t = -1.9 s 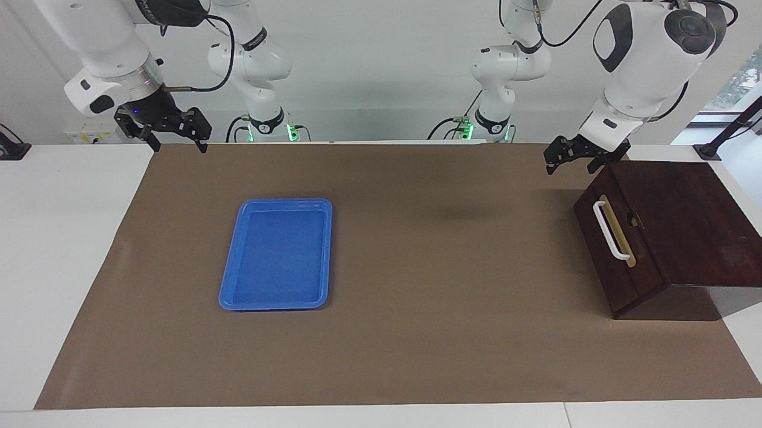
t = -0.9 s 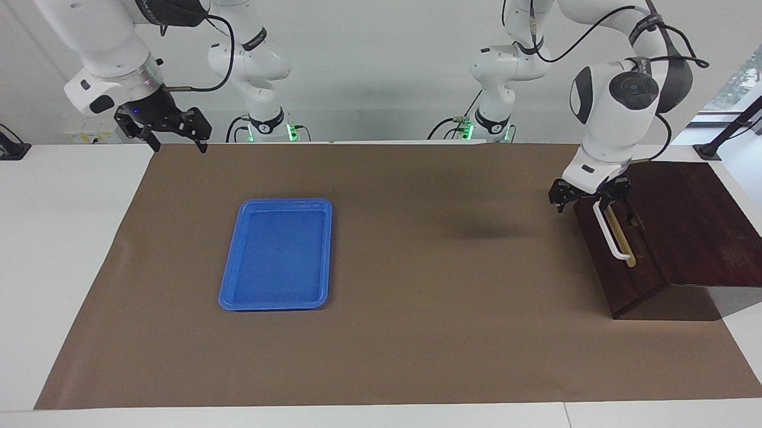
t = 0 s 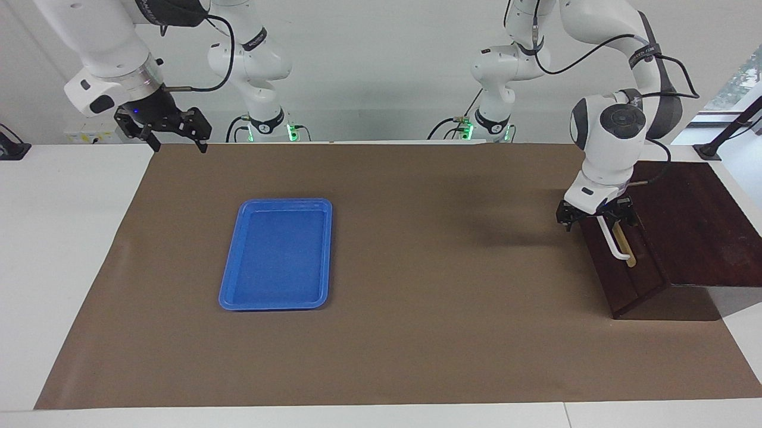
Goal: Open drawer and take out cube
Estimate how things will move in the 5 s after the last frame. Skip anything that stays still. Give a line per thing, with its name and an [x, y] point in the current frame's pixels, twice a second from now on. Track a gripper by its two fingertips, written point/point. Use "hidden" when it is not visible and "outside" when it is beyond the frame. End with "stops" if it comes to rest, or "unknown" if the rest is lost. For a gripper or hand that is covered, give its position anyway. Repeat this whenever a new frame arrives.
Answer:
wooden drawer with white handle: [662, 235] [662, 235] [659, 235] [642, 235] [615, 235] [606, 235] stops
yellow cube: hidden hidden hidden [621, 228] [597, 228] [588, 228] stops
robot's left gripper: [570, 229]/[609, 227] [571, 234]/[609, 232] [569, 235]/[607, 234] [549, 235]/[587, 236] [520, 232]/[556, 235] [521, 222]/[559, 224] [534, 211]/[574, 204] [598, 217]/[616, 194] [615, 234]/[608, 203] [606, 241]/[595, 210] [600, 242]/[589, 213]

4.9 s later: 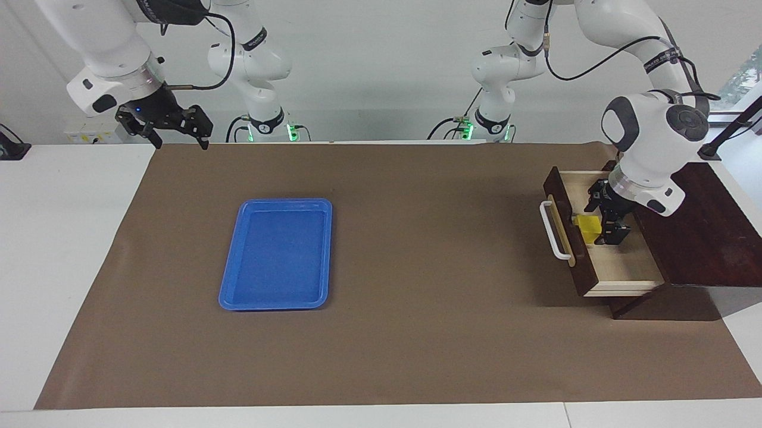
yellow cube: [588, 228] [586, 226] [579, 214] [525, 204] [478, 205] [456, 206] [452, 207] stops
robot's left gripper: [600, 243]/[590, 213] [595, 237]/[589, 219] [610, 223]/[603, 205] [533, 217]/[526, 198] [472, 213]/[465, 195] [467, 216]/[460, 198] stops
robot's right gripper: [161, 145]/[204, 146] [193, 157]/[229, 162] [244, 168]/[265, 183] [315, 186]/[323, 212] [359, 184]/[368, 213] [402, 198]/[411, 228] [420, 200]/[428, 232] [430, 197]/[441, 227] [436, 193]/[447, 225] [440, 192]/[452, 222] [444, 203]/[450, 221]

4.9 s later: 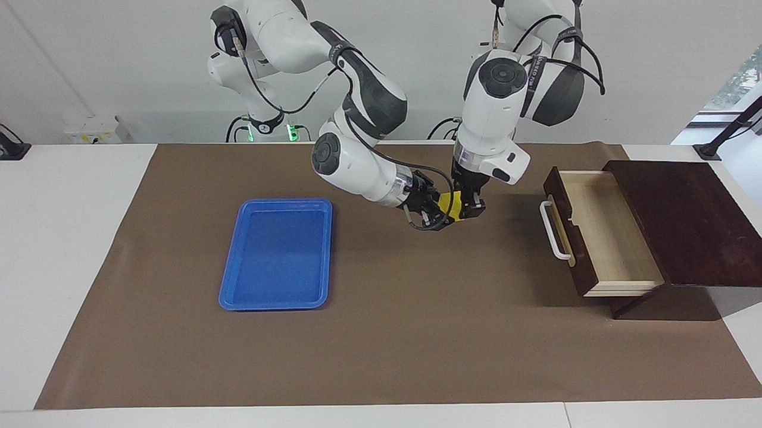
wooden drawer with white handle: [606, 235] [606, 235] [606, 235] [606, 235] [607, 235] [636, 234] [662, 234] stops
yellow cube: [450, 206] [450, 206] [449, 208] [428, 222] [347, 245] [285, 246] [264, 228] [260, 227] [263, 224] stops
robot's left gripper: [464, 217]/[457, 199] [463, 217]/[457, 199] [467, 222]/[460, 192] [518, 236]/[510, 205] [570, 243]/[562, 212] [595, 241]/[589, 210] [628, 236]/[622, 205] [626, 233]/[621, 203] [572, 197]/[582, 171] [559, 168]/[591, 154] [572, 165]/[608, 156]
robot's right gripper: [443, 200]/[451, 222] [444, 203]/[451, 221] [444, 202]/[451, 221] [422, 219]/[426, 238] [347, 241]/[349, 262] [280, 246]/[280, 265] [264, 227]/[266, 242] [259, 226]/[260, 240] [263, 222]/[263, 236] [265, 218]/[266, 233] [262, 212]/[262, 238]

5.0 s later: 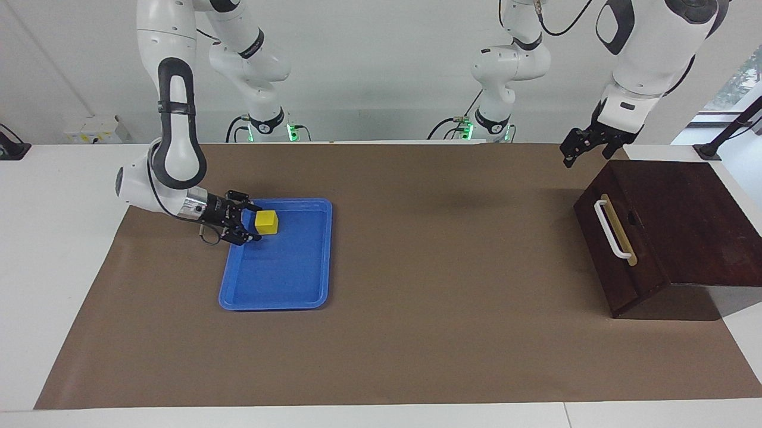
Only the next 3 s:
robot's left gripper: [570, 164]/[606, 156] [564, 163]/[601, 155] [558, 175]/[596, 170] stops
robot's right gripper: [261, 212]/[261, 238] [241, 197]/[247, 223] [195, 193]/[221, 204] [177, 176]/[218, 178] [167, 152]/[211, 152] [171, 150]/[213, 150] unknown

